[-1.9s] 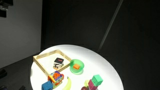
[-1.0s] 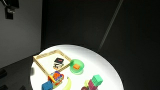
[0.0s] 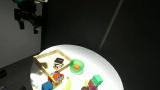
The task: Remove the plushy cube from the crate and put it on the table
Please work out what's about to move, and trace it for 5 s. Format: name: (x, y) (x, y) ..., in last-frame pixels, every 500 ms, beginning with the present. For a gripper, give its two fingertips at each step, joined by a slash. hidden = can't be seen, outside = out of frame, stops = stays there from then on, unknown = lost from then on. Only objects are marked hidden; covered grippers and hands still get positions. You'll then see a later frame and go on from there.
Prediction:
gripper: (35, 35)/(23, 30) (44, 38)/(34, 34) (52, 40)/(42, 36) (56, 43)/(48, 40) (60, 47)/(52, 44) (61, 49)/(53, 45) (61, 49)/(53, 45) (61, 50)/(54, 46) (63, 53)/(55, 49) (63, 58)/(55, 55) (62, 62)/(54, 58)

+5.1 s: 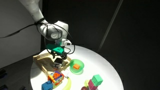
black and white plush cube: (58, 63) (58, 63) (58, 63) (59, 64) (60, 64) (61, 63) (63, 61) (66, 62) (69, 66) (72, 70) (73, 73)
gripper: (62, 62)/(54, 58) (63, 61)/(55, 58) (63, 63)/(56, 59) (63, 63)/(57, 61) (62, 63)/(60, 62) (62, 60)/(61, 60) (64, 58)/(63, 57) (67, 59)/(66, 58) (70, 63)/(69, 62) (73, 67)/(71, 66) (74, 70)/(73, 69)

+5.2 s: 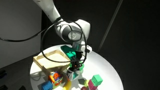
black and white plush cube: (73, 74) (75, 76) (77, 77) (78, 79) (78, 81) stops
gripper: (74, 72)/(73, 70) (76, 74)/(75, 72) (78, 74)/(77, 73) (79, 76)/(77, 72) (80, 76)/(75, 69) (78, 72)/(73, 65) (75, 66)/(69, 60) (72, 62)/(65, 57) (65, 59)/(58, 55) (59, 55)/(51, 51) (55, 51)/(47, 47)

